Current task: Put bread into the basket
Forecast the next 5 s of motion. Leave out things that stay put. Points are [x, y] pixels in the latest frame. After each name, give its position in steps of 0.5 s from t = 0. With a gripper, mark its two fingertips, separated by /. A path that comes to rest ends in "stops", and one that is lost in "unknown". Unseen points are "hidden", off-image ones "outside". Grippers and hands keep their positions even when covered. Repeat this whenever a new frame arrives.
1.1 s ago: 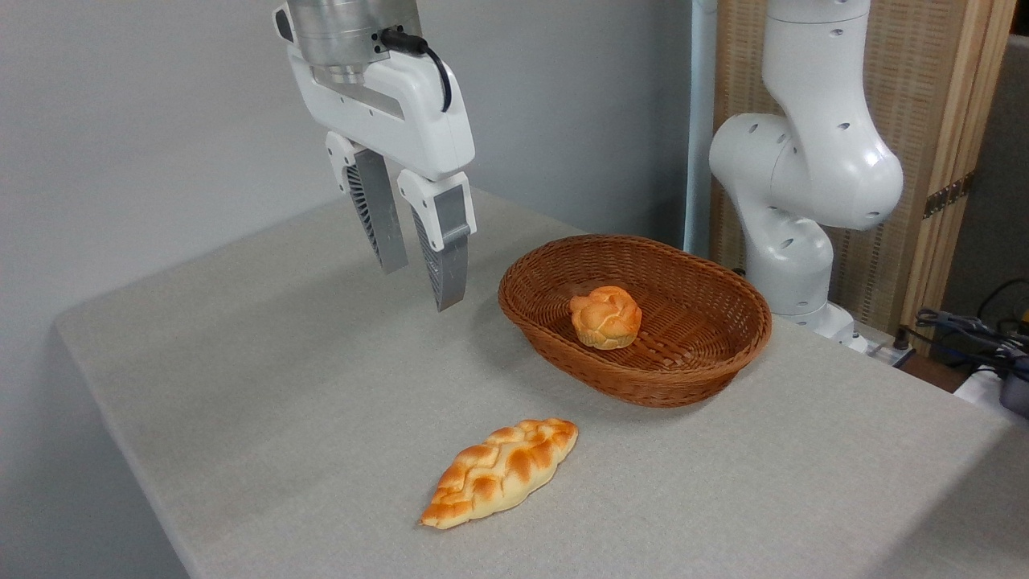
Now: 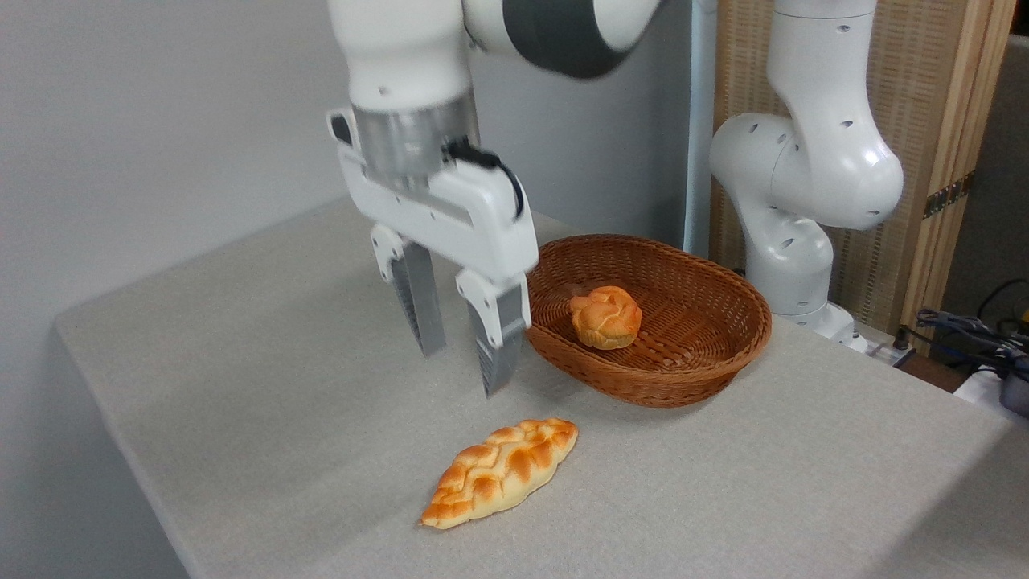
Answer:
long braided bread: [500, 473] [500, 473] [500, 473] [500, 473] [498, 471] [508, 430] [589, 294] [652, 302] [661, 314] [665, 323] [665, 330]
robot gripper: [434, 352]/[497, 392] [460, 412]/[518, 457] [487, 434]/[542, 474] [489, 442]/[542, 485] [491, 449]/[534, 485] [516, 420]/[532, 433] [596, 281]/[612, 292] [656, 285]/[679, 298] [646, 285]/[694, 314] [640, 286]/[697, 318] [618, 269]/[679, 302]

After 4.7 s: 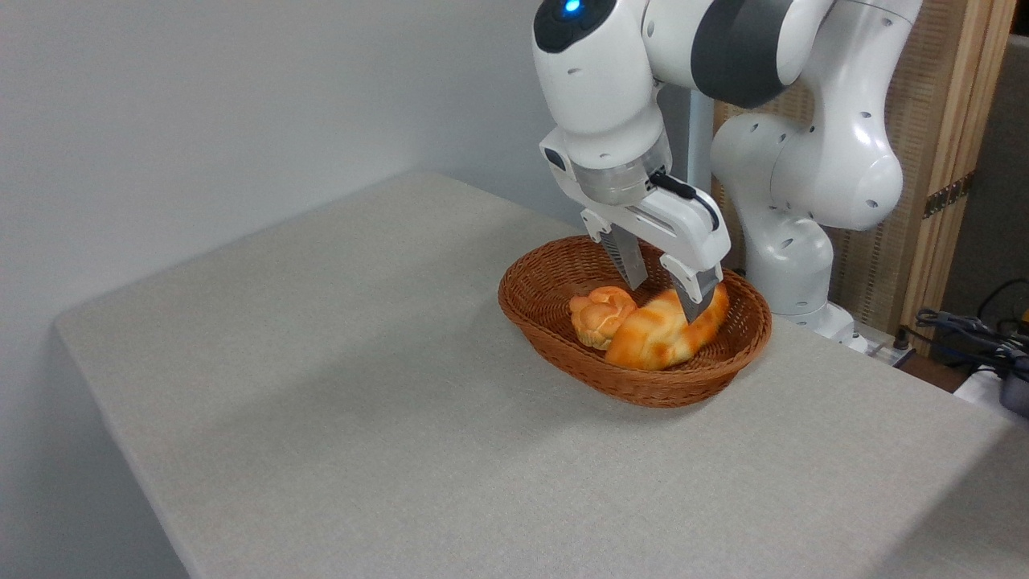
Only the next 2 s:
robot gripper: [638, 286]/[698, 318] [605, 257]/[666, 291] [450, 256]/[506, 298] [386, 259]/[437, 298] [394, 259]/[445, 298]

